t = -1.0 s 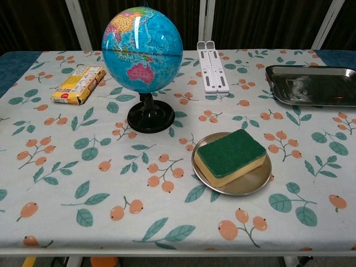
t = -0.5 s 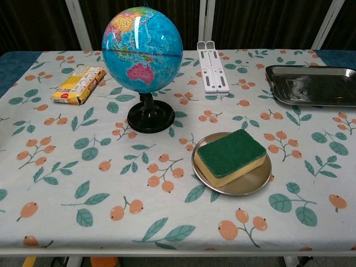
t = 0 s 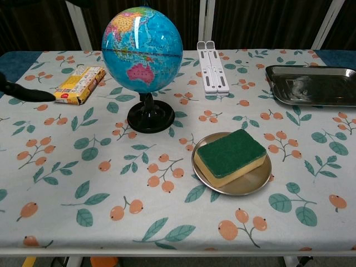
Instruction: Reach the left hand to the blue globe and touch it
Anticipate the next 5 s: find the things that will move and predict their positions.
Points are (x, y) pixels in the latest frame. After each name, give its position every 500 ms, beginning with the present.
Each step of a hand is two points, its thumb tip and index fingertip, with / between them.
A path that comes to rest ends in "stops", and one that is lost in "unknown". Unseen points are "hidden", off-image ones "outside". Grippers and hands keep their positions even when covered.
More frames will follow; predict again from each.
left robot hand: (55, 98)/(91, 6) (103, 101)/(143, 18) (106, 101)/(143, 21) (87, 100)/(119, 23) (72, 85)/(98, 4) (122, 99)/(164, 14) (115, 100)/(154, 20) (103, 98)/(138, 20) (96, 94)/(127, 14) (96, 87)/(126, 2) (113, 97)/(148, 15)

